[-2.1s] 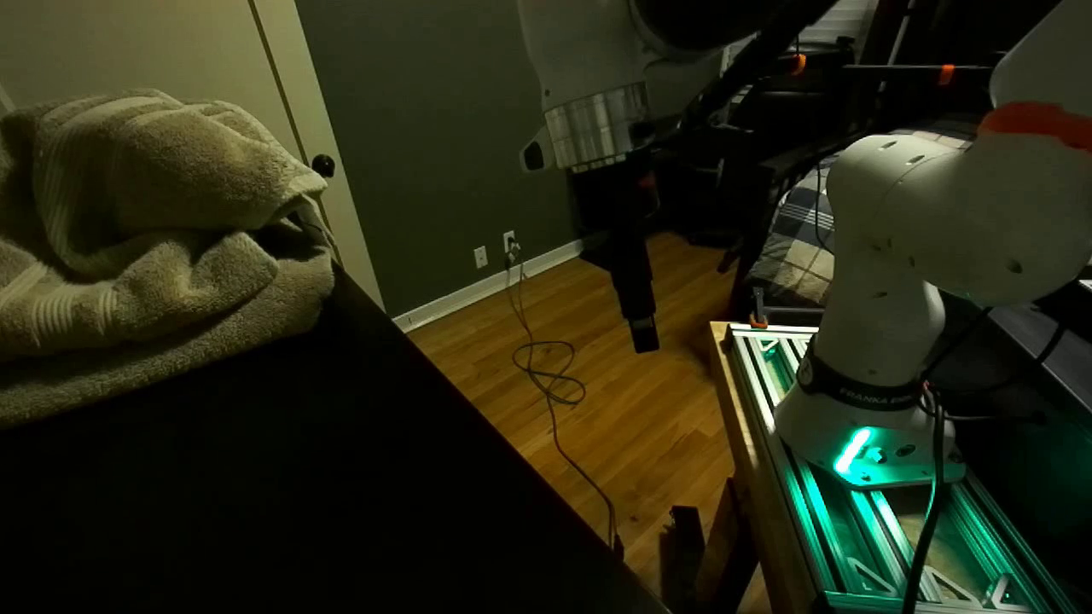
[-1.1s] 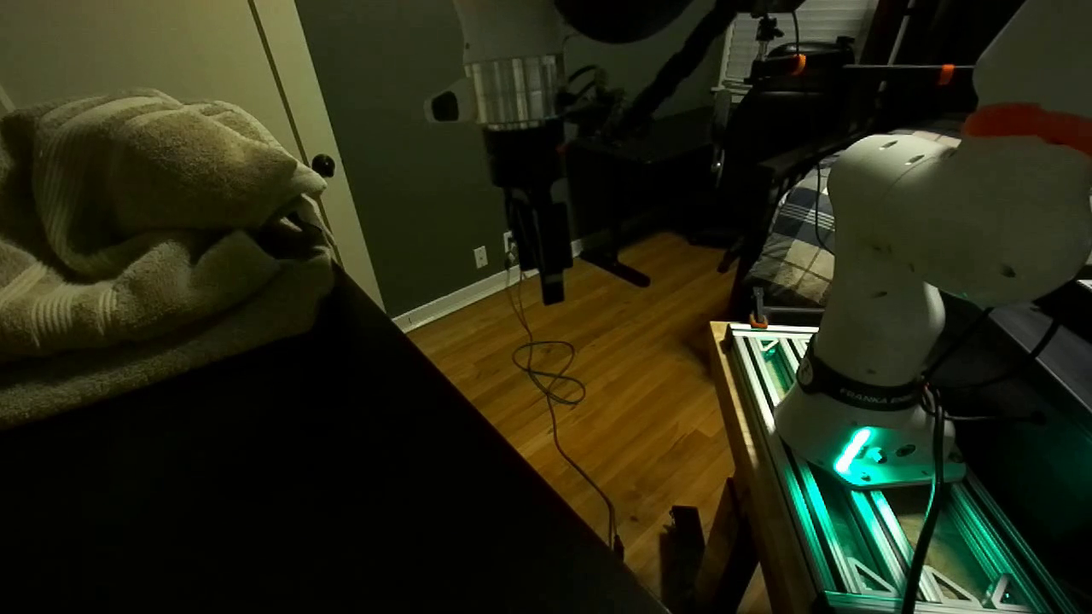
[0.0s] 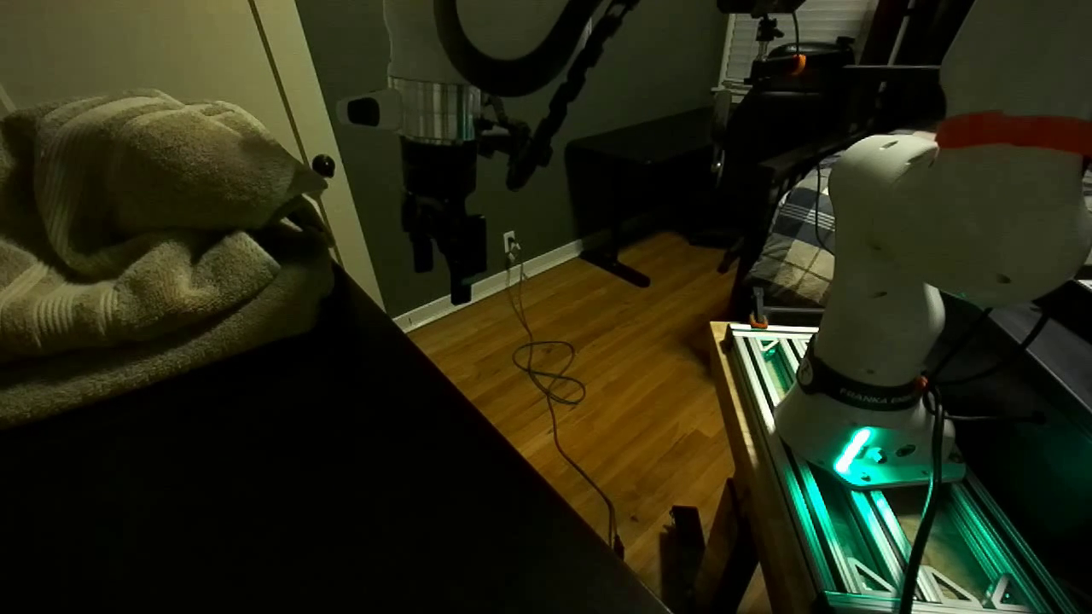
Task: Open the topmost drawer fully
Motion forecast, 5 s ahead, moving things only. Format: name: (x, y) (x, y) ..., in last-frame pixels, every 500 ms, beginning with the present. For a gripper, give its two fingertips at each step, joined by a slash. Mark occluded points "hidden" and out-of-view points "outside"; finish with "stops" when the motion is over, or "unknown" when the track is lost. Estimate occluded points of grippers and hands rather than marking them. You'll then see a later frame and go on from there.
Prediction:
gripper: (425, 272)/(461, 302) (400, 268)/(432, 302) (384, 284)/(410, 319) (377, 303)/(399, 336) (372, 327)/(383, 345) (359, 331)/(371, 349) (366, 356)/(371, 362) (368, 360)/(370, 362) (348, 324)/(365, 344) (336, 298)/(363, 326) (349, 309)/(372, 334)

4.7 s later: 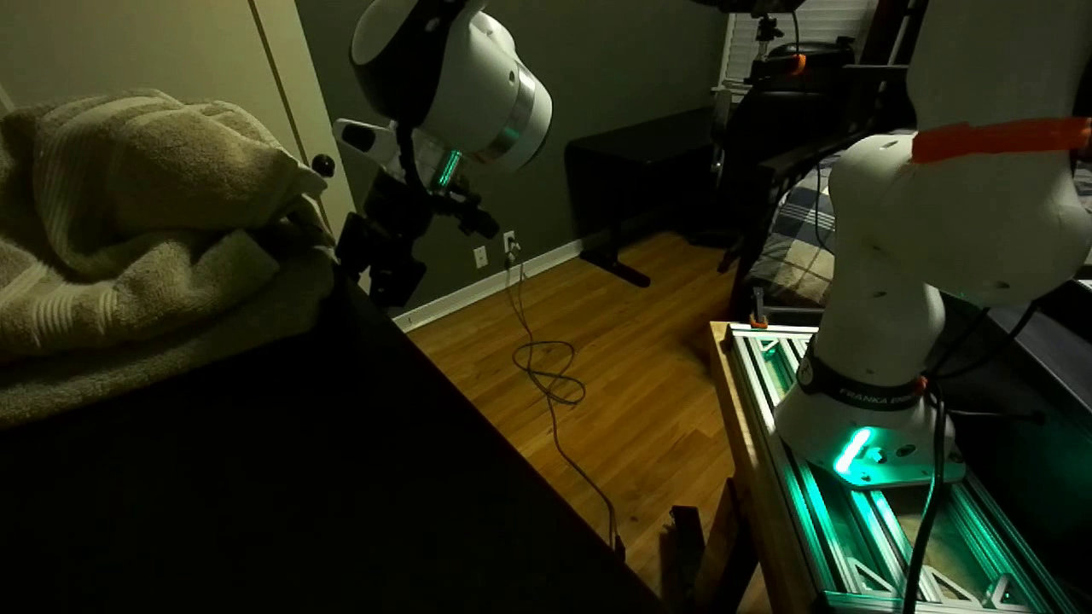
black drawer with white interior: hidden hidden hidden hidden hidden hidden hidden hidden hidden (478, 486) (510, 473)
gripper: (342, 302)/(366, 329) (353, 315)/(376, 340) (359, 329)/(378, 348) (366, 337)/(385, 355) (364, 326)/(388, 349) (354, 320)/(390, 350) (351, 336)/(373, 357) (362, 356)/(370, 363) (369, 362)/(371, 364) (405, 343)/(407, 344) (474, 310)/(476, 311)

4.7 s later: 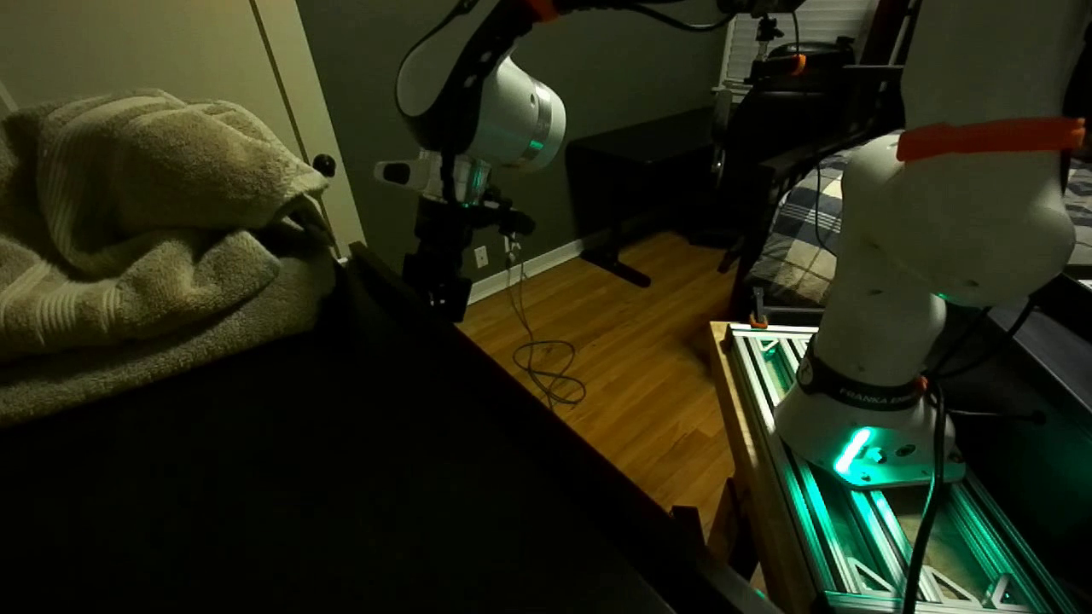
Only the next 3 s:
black drawer with white interior: (478, 486) (527, 466) (575, 445) (621, 426) stops
gripper: (426, 332)/(428, 334) (496, 299)/(499, 300) (528, 282)/(531, 283) (541, 243)/(559, 250) (552, 154)/(587, 170) (498, 145)/(516, 161) (474, 149)/(498, 165)

